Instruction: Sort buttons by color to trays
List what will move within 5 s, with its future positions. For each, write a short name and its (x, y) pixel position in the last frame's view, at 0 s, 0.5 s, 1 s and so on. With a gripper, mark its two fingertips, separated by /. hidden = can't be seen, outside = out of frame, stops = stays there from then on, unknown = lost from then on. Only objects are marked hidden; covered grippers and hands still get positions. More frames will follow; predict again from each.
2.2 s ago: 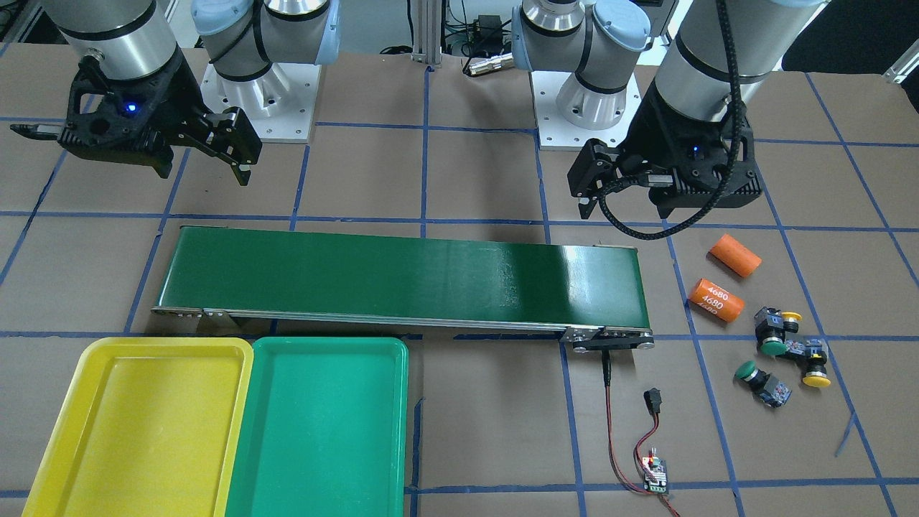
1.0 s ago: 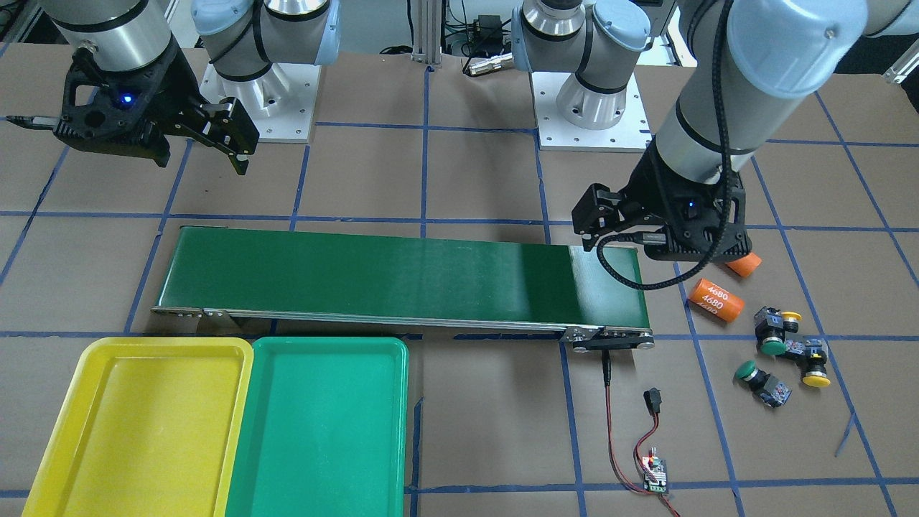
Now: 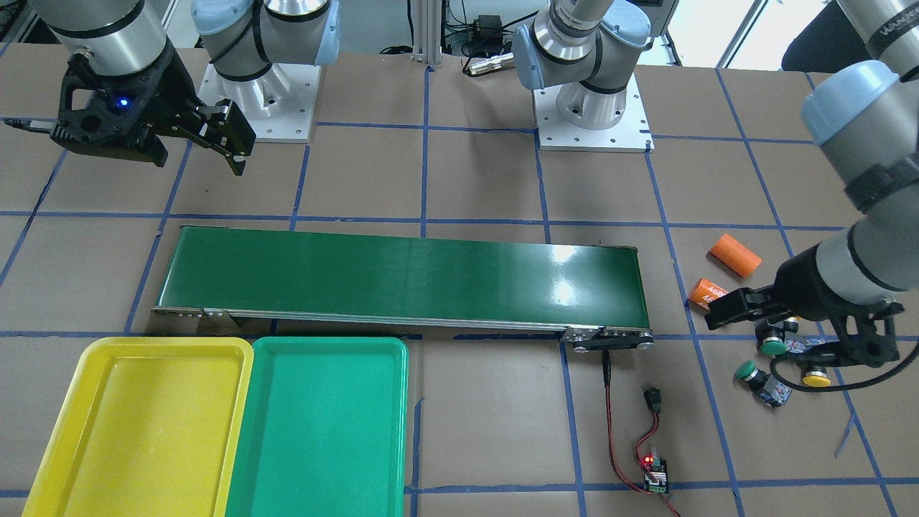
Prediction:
orange cylinder marked 4680: (717, 300) (717, 300) (717, 300) (716, 300) (715, 300) (712, 294) (707, 283) (701, 273) (658, 264) (609, 256) (585, 255)
robot's left gripper: (791, 318)/(740, 325) (783, 325)/(737, 332) (754, 318)/(712, 329) (756, 295)/(716, 311) (747, 292)/(713, 313) (726, 296)/(701, 314) (718, 294)/(702, 307) (707, 271)/(691, 286) (649, 253)/(633, 271) (596, 247)/(584, 268) (585, 246)/(572, 267)

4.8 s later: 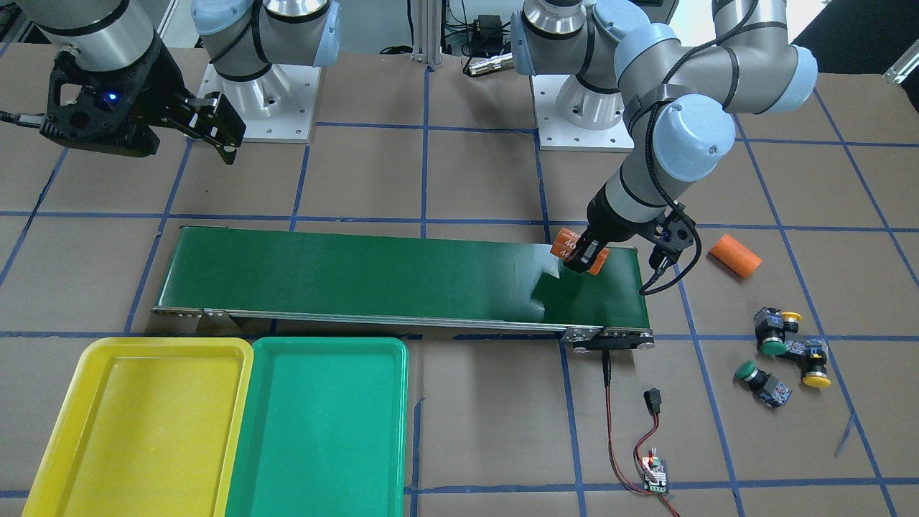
orange cylinder marked 4680: (579, 251) (595, 262) (609, 272) (598, 273) (587, 275) (576, 277) (564, 278) (553, 279) (541, 280) (531, 280) (521, 280)
robot's left gripper: (582, 244)/(570, 266) (594, 252)/(581, 272) (611, 265)/(597, 284) (627, 257)/(602, 293) (708, 254)/(681, 285) (764, 249)/(737, 277) (765, 244)/(742, 272) (760, 249)/(737, 276) (743, 250)/(721, 274) (736, 251)/(724, 266) (740, 253)/(729, 270)
robot's right gripper: (230, 161)/(159, 152) (230, 161)/(159, 152) (230, 162)/(159, 152) (230, 163)/(159, 154) (231, 165)/(160, 156) (233, 173)/(161, 164) (240, 192)/(171, 185) (254, 210)/(186, 205) (259, 219)/(193, 215) (261, 224)/(195, 221) (262, 226)/(196, 223)

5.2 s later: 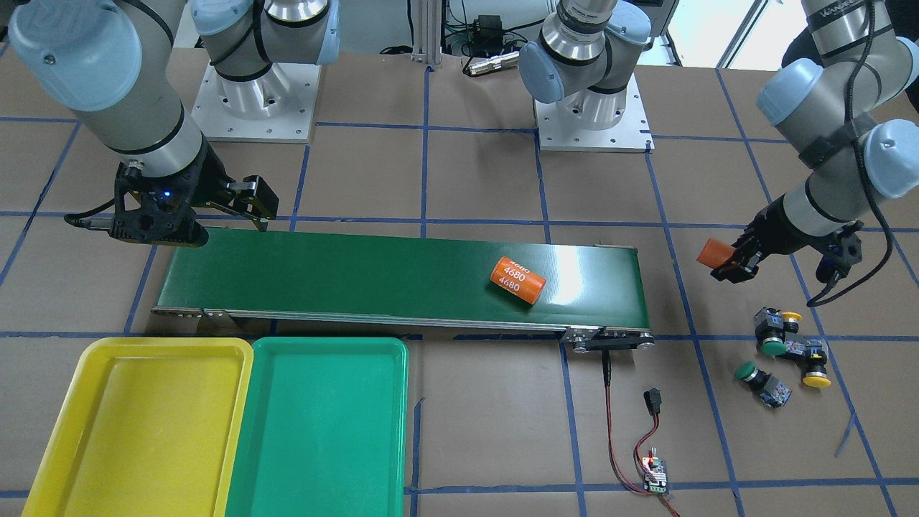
orange cylinder marked 4680: (517, 280) (507, 279) (497, 279) (488, 279) (480, 278) (470, 277) (460, 276) (450, 276) (440, 276) (430, 275) (421, 274)
plain orange cylinder: (722, 258) (663, 262) (603, 265) (582, 272) (572, 279) (564, 280) (553, 279) (543, 278) (533, 278) (524, 277) (514, 277)
robot's left gripper: (724, 257)/(713, 276) (641, 256)/(633, 278) (592, 258)/(588, 283) (588, 261)/(584, 291) (617, 257)/(606, 300) (742, 303)/(718, 339) (815, 361)/(781, 391) (809, 370)/(777, 399) (791, 372)/(760, 400) (780, 375)/(754, 401) (769, 379)/(752, 397)
robot's right gripper: (263, 227)/(197, 224) (269, 227)/(204, 239) (276, 230)/(222, 259) (270, 225)/(226, 264) (264, 230)/(226, 271) (252, 241)/(223, 283) (236, 244)/(216, 289) stops

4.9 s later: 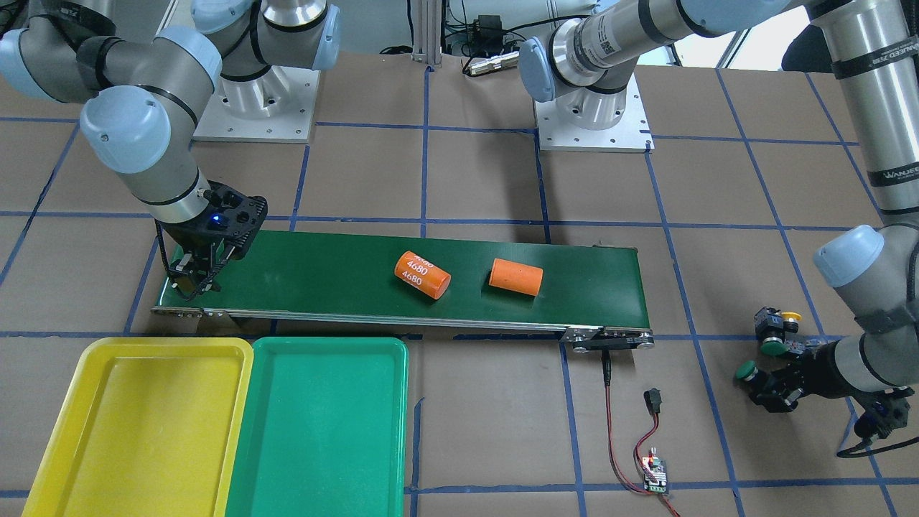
orange cylinder marked 4680: (422, 274) (412, 274) (403, 273) (391, 273) (380, 272) (370, 271) (359, 270) (349, 270) (339, 268) (330, 266) (321, 265)
plain orange cylinder: (515, 277) (506, 277) (496, 276) (484, 275) (474, 274) (463, 274) (453, 274) (442, 274) (432, 273) (421, 272) (411, 271)
green push button: (764, 383) (759, 367) (755, 351) (702, 312) (633, 287) (610, 287) (594, 291) (580, 293) (570, 292) (560, 292) (550, 292)
robot's left gripper: (772, 378)/(752, 398) (764, 374)/(752, 387) (762, 353)/(750, 367) (702, 305)/(692, 321) (632, 275)/(625, 294) (605, 285)/(598, 304) (629, 268)/(613, 303) (764, 282)/(734, 312) (863, 325)/(820, 342) (865, 343)/(822, 348) (835, 341)/(801, 342)
robot's right gripper: (242, 242)/(217, 289) (245, 243)/(221, 289) (246, 243)/(222, 290) (248, 242)/(225, 289) (258, 241)/(238, 288) (258, 240)/(243, 288) (259, 238)/(245, 286) (260, 237)/(246, 285) (269, 237)/(252, 283) (282, 236)/(259, 282) (303, 233)/(275, 277)

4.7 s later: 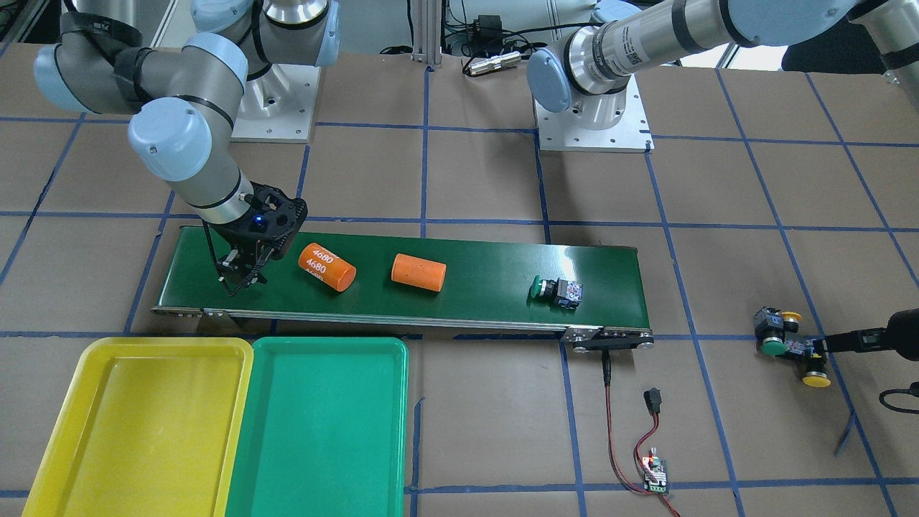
orange cylinder marked 4680: (327, 266) (318, 264) (309, 265) (300, 265) (292, 265) (282, 263) (272, 262) (262, 261) (252, 260) (239, 259) (227, 258)
plain orange cylinder: (418, 271) (407, 271) (397, 271) (387, 271) (377, 270) (367, 270) (358, 270) (350, 269) (341, 268) (329, 268) (318, 267)
green push button: (557, 292) (547, 292) (536, 291) (526, 290) (516, 290) (506, 289) (497, 289) (489, 289) (480, 288) (468, 288) (457, 287)
yellow push button: (814, 363) (814, 363) (814, 363) (814, 361) (813, 358) (817, 347) (793, 334) (741, 323) (688, 311) (633, 298) (596, 289)
yellow push button: (793, 335) (793, 335) (793, 335) (790, 334) (786, 332) (789, 353) (792, 371) stops
robot's left gripper: (855, 343)/(815, 346) (828, 342)/(796, 342) (827, 356)/(796, 350) (815, 356)/(794, 351) (810, 350)/(796, 346) (824, 342)/(810, 338) (797, 321)/(782, 319) (731, 303)/(712, 304) (661, 302)/(639, 303) (613, 295)/(590, 293) (608, 278)/(585, 276)
robot's right gripper: (289, 236)/(264, 280) (306, 233)/(279, 276) (308, 237)/(281, 280) (307, 237)/(279, 281) (295, 236)/(276, 281) (280, 236)/(265, 282) (275, 236)/(263, 283) (274, 233)/(263, 280) (286, 238)/(275, 284) (292, 243)/(281, 289) (292, 243)/(282, 289)

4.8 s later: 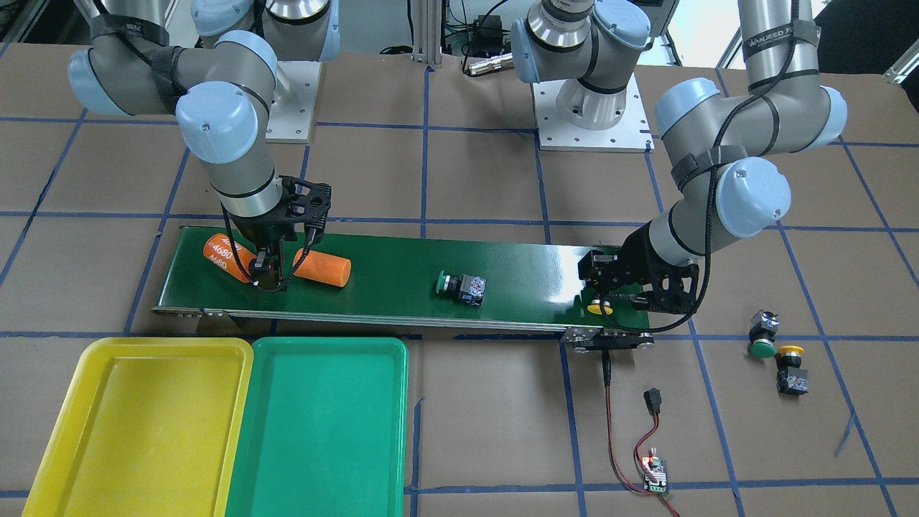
orange cylinder marked 4680: (231, 258) (221, 257) (211, 256) (202, 255) (193, 255) (183, 255) (167, 260) (150, 265) (135, 251) (120, 234) (111, 224)
plain orange cylinder: (322, 267) (312, 267) (303, 267) (293, 267) (283, 265) (272, 264) (262, 264) (253, 263) (244, 262) (235, 262) (230, 261)
green push button: (461, 287) (451, 287) (441, 286) (432, 285) (422, 285) (413, 284) (404, 284) (395, 284) (386, 284) (377, 283) (372, 283)
yellow push button: (599, 290) (591, 287) (584, 283) (575, 281) (566, 281) (557, 280) (548, 279) (540, 279) (531, 279) (522, 279) (517, 279)
yellow push button: (791, 371) (791, 371) (791, 371) (791, 371) (791, 371) (791, 370) (796, 369) (801, 368) (769, 346) (732, 321) (709, 306)
robot's left gripper: (608, 285)/(585, 283) (613, 278)/(582, 276) (680, 295)/(632, 294) (774, 339)/(725, 331) (827, 388)/(777, 372) (834, 385)/(786, 372) (817, 382)/(776, 372) (806, 377)/(785, 372) (815, 353)/(794, 357) (760, 318)/(744, 332) (665, 289)/(655, 310)
robot's right gripper: (292, 243)/(282, 289) (293, 244)/(283, 289) (293, 245)/(283, 290) (292, 245)/(282, 290) (292, 246)/(282, 291) (292, 246)/(282, 292) (294, 249)/(285, 295) (309, 260)/(301, 305) (313, 262)/(306, 307) stops

